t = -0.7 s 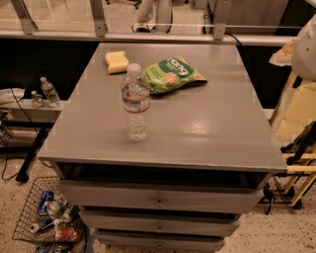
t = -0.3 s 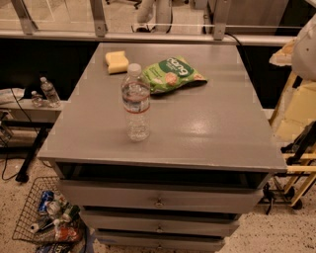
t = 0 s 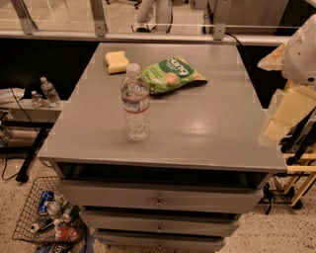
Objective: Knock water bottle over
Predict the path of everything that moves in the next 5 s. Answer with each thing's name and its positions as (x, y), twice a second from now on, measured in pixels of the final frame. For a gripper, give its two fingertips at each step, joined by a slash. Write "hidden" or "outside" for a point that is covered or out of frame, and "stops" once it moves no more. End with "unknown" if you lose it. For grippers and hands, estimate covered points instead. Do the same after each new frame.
clear plastic water bottle: (136, 103) (136, 103) (136, 103) (136, 103) (136, 103) (135, 104) (134, 105) (132, 100) (128, 99) (122, 103) (120, 117)
robot gripper: (262, 142)/(258, 65) (217, 136)/(216, 72) (188, 131)/(186, 72) (169, 129)/(164, 71) (157, 131)/(148, 73) (142, 123)/(141, 78) (128, 115)/(135, 83) (125, 108)/(131, 79) (121, 109)/(120, 80) (115, 118)/(107, 90) (114, 136)/(106, 109)

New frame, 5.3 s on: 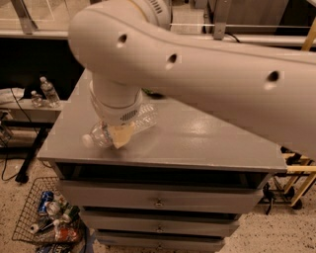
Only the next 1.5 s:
clear plastic water bottle: (121, 126) (128, 118) (126, 118) (133, 126)
robot gripper: (117, 147)/(108, 121) (124, 141)/(114, 115) (123, 140)/(114, 115) (137, 151)/(111, 109)

